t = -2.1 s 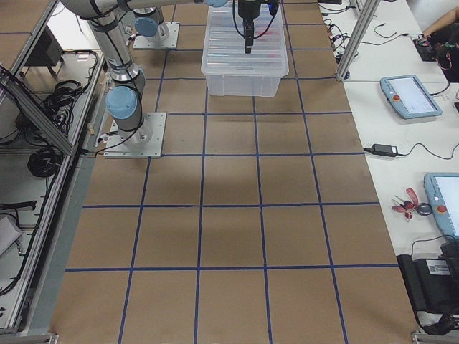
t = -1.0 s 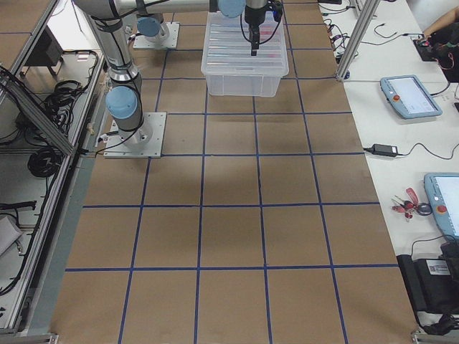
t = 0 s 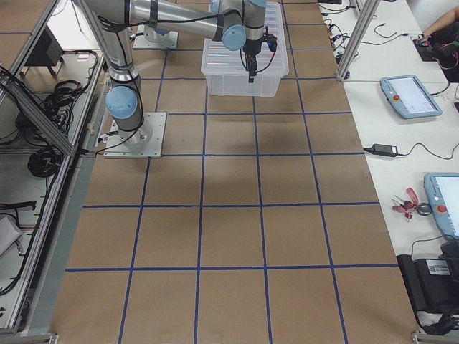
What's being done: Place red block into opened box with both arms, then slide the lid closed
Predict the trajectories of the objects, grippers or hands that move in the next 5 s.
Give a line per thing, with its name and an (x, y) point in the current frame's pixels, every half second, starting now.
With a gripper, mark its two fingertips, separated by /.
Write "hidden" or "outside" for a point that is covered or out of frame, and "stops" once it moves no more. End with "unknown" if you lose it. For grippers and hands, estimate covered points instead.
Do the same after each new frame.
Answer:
clear plastic box lid: (245, 37) (245, 39) (245, 44) (245, 51) (245, 57) (245, 62) stops
robot's left gripper: outside outside outside outside/(249, 4) (250, 5)/(250, 11) (248, 10)/(248, 16) (247, 12)/(247, 17) (245, 14)/(245, 17) (247, 6)/(247, 8) outside outside
robot's right gripper: (248, 71)/(251, 82) (248, 76)/(251, 86) (251, 84)/(253, 94) (252, 91)/(255, 101) (253, 98)/(255, 108) (253, 101)/(255, 112) (255, 98)/(257, 109) (256, 67)/(257, 81) (250, 43)/(251, 58) stops

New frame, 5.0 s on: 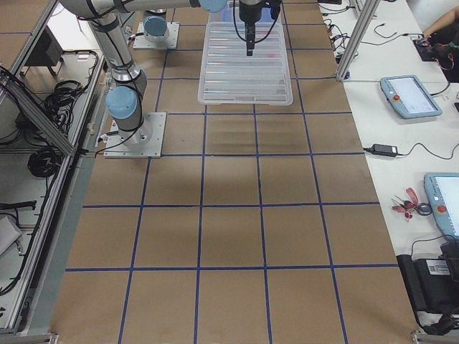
robot's left gripper: outside (250, 2)/(251, 5) (247, 14)/(248, 17) (245, 23)/(246, 26) (244, 29)/(244, 32) (240, 33)/(241, 36) (240, 34)/(240, 37) (240, 30)/(241, 36) (243, 17)/(245, 24) outside outside
robot's right gripper: (249, 40)/(250, 55) (248, 40)/(249, 54) (248, 39)/(249, 54) (248, 39)/(249, 53) (248, 39)/(249, 53) (248, 39)/(249, 54) (248, 40)/(248, 54) (247, 41)/(248, 55) (248, 58)/(250, 72) (242, 91)/(245, 107) (238, 107)/(240, 123)

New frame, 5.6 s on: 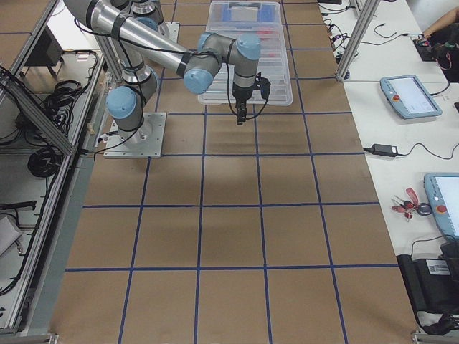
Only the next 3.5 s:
clear plastic box lid: (245, 62) (245, 55) (245, 47) (245, 41) stops
robot's right gripper: (239, 108)/(240, 124) (242, 99)/(243, 116) (245, 88)/(246, 103) (247, 81)/(248, 96) (250, 76)/(251, 91) (253, 44)/(253, 59) (252, 31)/(252, 45) (252, 32)/(252, 46)

